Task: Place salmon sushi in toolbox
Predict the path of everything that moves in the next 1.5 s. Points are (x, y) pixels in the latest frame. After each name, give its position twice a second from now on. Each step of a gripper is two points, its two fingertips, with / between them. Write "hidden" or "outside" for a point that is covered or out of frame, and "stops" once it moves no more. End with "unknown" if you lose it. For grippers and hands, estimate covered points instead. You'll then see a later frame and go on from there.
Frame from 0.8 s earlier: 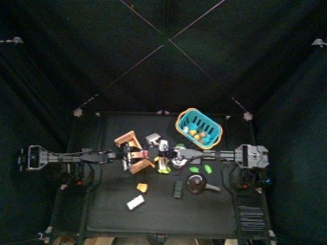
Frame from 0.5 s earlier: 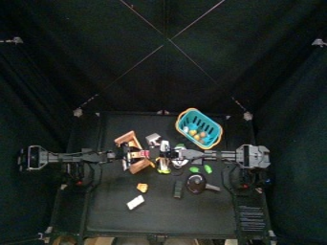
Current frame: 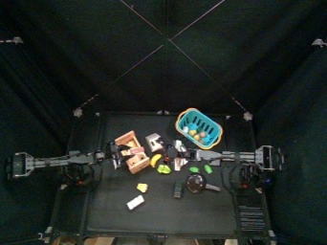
robot's right gripper: (161, 161)/(162, 150) (165, 156)/(166, 145) (167, 152)/(169, 141) (166, 153)/(169, 141)

